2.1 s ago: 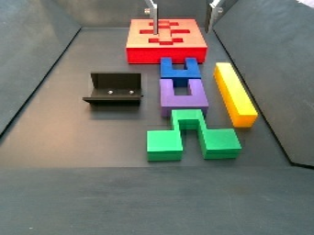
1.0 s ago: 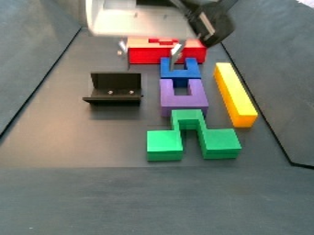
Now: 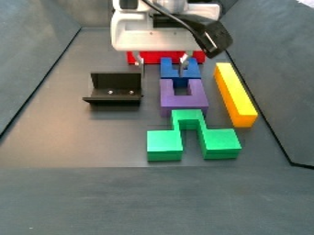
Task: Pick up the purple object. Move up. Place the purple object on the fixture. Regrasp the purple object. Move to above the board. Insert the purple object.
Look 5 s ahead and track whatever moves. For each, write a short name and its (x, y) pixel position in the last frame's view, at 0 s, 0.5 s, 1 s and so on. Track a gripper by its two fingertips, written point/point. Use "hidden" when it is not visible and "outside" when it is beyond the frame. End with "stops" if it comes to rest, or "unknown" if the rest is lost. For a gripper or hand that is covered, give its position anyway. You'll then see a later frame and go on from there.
purple U-shaped block: (184, 97) (184, 97) (184, 97) (183, 97) (182, 96) (181, 94) (179, 85) (176, 73) (157, 54) (132, 30) (119, 13)
gripper: (142, 75)/(177, 75) (147, 81)/(181, 81) (148, 87)/(180, 86) (156, 88)/(171, 88) (155, 85)/(169, 85) (154, 83)/(169, 83) (156, 85)/(170, 85) (155, 63)/(171, 64) (128, 43)/(146, 45) (99, 10)/(120, 13) outside

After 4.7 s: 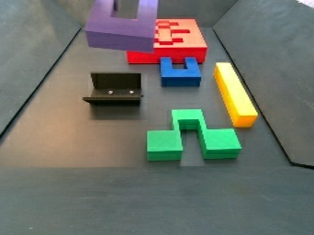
purple U-shaped block: (123, 20) (117, 9) (112, 22) (108, 43) (107, 62) (106, 69) (108, 72) (112, 75) (114, 78) stops
gripper: (93, 3)/(114, 6) outside outside (79, 19)/(99, 22) (78, 42)/(96, 43) (80, 50)/(97, 50) (84, 55)/(101, 56) (90, 60)/(106, 61) (80, 60)/(116, 61) (74, 42)/(112, 43) (65, 28)/(106, 28)

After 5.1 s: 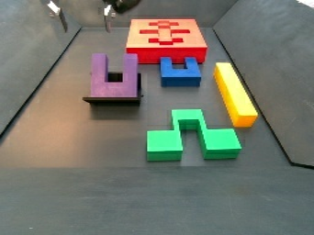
gripper: (63, 27)/(104, 28) (53, 23)/(95, 27) (46, 18)/(90, 25) (46, 16)/(91, 22) (57, 17)/(101, 21) (72, 18)/(114, 23) (72, 27)/(112, 28) (72, 49)/(109, 47) (74, 57)/(110, 57) (79, 67)/(114, 67) (88, 68)/(104, 68)

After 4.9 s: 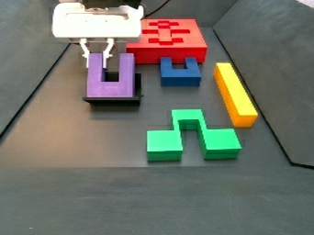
purple U-shaped block: (111, 76) (109, 76) (111, 76) (103, 47) (92, 0) hidden hidden hidden hidden hidden (166, 1)
gripper: (89, 68)/(104, 68) (87, 68)/(103, 68) (89, 68)/(104, 68) (80, 43)/(97, 43) outside outside outside outside outside outside outside

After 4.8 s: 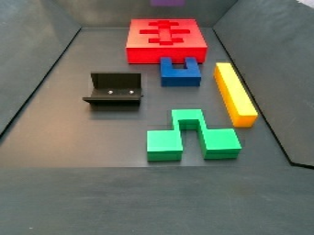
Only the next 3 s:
purple U-shaped block: (168, 0) (164, 3) (162, 6) (165, 8) (165, 11) (163, 12) (163, 17)
gripper: outside outside outside outside outside (146, 2)/(157, 2) (146, 11)/(156, 10)

